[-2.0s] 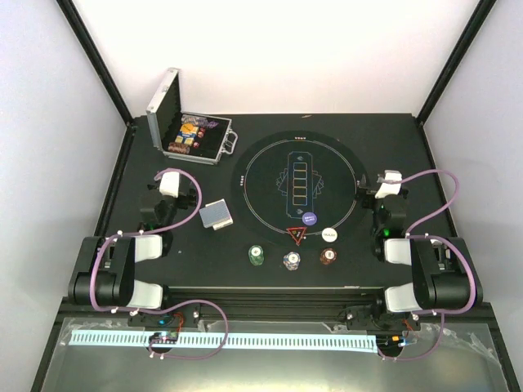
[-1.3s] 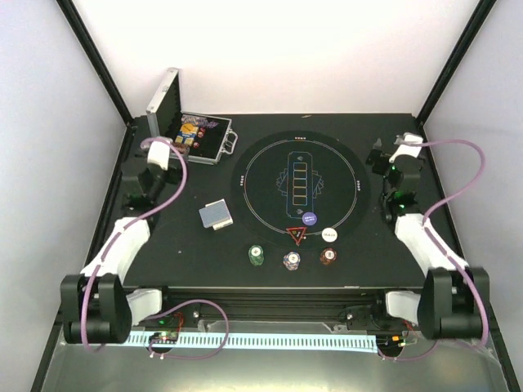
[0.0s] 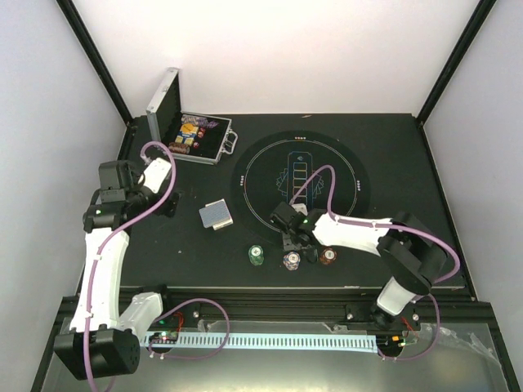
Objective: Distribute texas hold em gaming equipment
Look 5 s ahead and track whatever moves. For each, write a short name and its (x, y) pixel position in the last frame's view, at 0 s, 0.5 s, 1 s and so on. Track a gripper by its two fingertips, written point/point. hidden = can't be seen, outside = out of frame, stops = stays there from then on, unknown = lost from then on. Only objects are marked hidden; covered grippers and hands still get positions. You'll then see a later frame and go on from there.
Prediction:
right gripper: (288, 243)/(306, 242) (287, 237)/(303, 236) (270, 219)/(286, 216) (248, 194)/(263, 189) (268, 203)/(287, 200) (297, 228)/(315, 226) (300, 223)/(315, 221) (297, 205)/(311, 203) (293, 170)/(307, 168) (295, 165)/(310, 162) (308, 206)/(326, 204)

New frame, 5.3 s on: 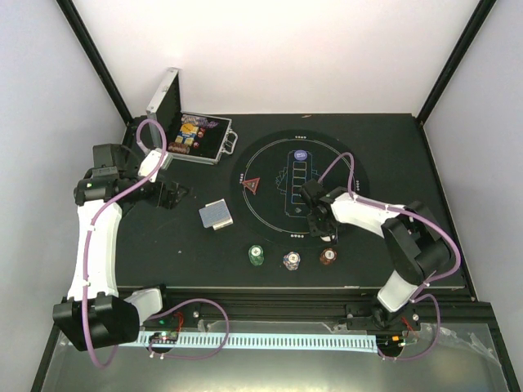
green poker chips: (256, 252) (256, 252) (256, 252) (256, 252) (256, 252) (256, 252) (256, 252) hidden hidden (262, 205) (259, 200)
left gripper: (188, 190)/(175, 207) (188, 190)/(176, 208) (188, 190)/(176, 208) (188, 190)/(176, 208) (184, 188)/(173, 206) (182, 187)/(172, 206) (182, 187)/(171, 206) (180, 186)/(169, 205) (178, 185)/(167, 203) stops
right gripper: (316, 234)/(337, 232) (319, 234)/(336, 233) (326, 234)/(343, 232) (269, 235)/(288, 228) (250, 254)/(269, 246) (249, 258)/(264, 252) (250, 258)/(264, 252) (252, 240)/(265, 234) (255, 215)/(268, 210) (255, 207)/(269, 202) (251, 206)/(266, 201)

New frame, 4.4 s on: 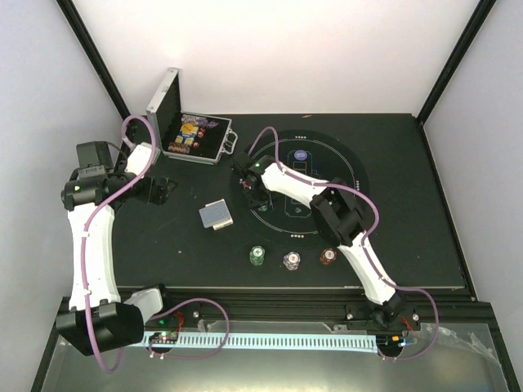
green poker chips: (257, 254) (257, 254) (257, 254) (257, 254) (257, 254) (257, 254) hidden (298, 166) (307, 165) stops
right gripper: (256, 207)/(269, 203) (252, 203)/(266, 198) (250, 230)/(266, 224) (248, 258)/(266, 251) (249, 259)/(265, 252) (250, 259)/(264, 252) (248, 250)/(261, 244) (280, 187)/(294, 184) (300, 166)/(313, 163) stops

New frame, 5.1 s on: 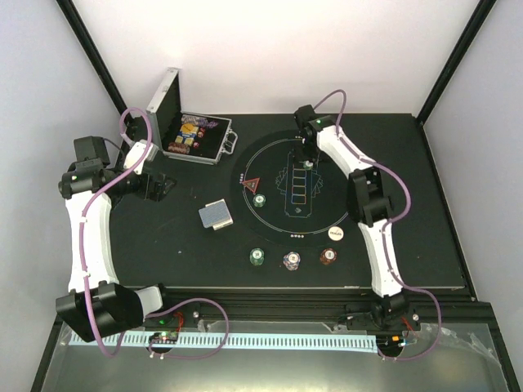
green poker chips: (257, 256) (257, 256) (257, 256) (257, 256) (257, 256) hidden hidden (311, 225) (316, 224) (316, 224) hidden
right gripper: (298, 163)/(316, 160) (253, 240)/(272, 233) (246, 262)/(266, 254) (250, 261)/(264, 254) (250, 260)/(264, 253) (252, 254)/(266, 248) (273, 240)/(287, 236) (305, 225)/(318, 223) (308, 224)/(324, 222) (291, 234)/(310, 230) (284, 262)/(303, 257)

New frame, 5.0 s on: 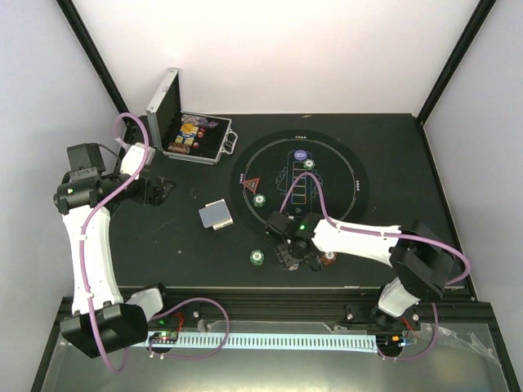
purple and white poker chips: (293, 259) (293, 259) (293, 259) hidden (268, 189) stops
right gripper: (284, 264)/(302, 259) (286, 263)/(300, 259) (278, 254)/(291, 250) (256, 232)/(269, 226) (261, 194)/(274, 190) (259, 190)/(272, 185) (258, 186)/(275, 181) (267, 202)/(285, 197) (283, 259)/(301, 254) (285, 262)/(301, 258) (286, 263)/(300, 259)

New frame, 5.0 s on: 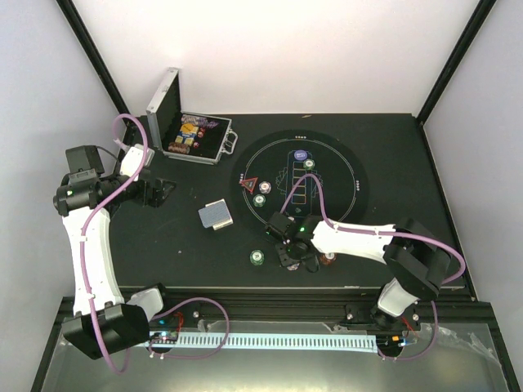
purple and white poker chips: (293, 261) (293, 261) (293, 261) hidden hidden hidden hidden (325, 157) (321, 157) (320, 155) hidden
right gripper: (286, 263)/(300, 259) (283, 259)/(300, 255) (283, 263)/(301, 258) (287, 269)/(302, 264) (285, 267)/(300, 262) (284, 267)/(298, 262) (290, 232)/(304, 229) (314, 169)/(327, 168) (315, 158)/(328, 156) (313, 156)/(328, 154) (315, 162)/(333, 161)

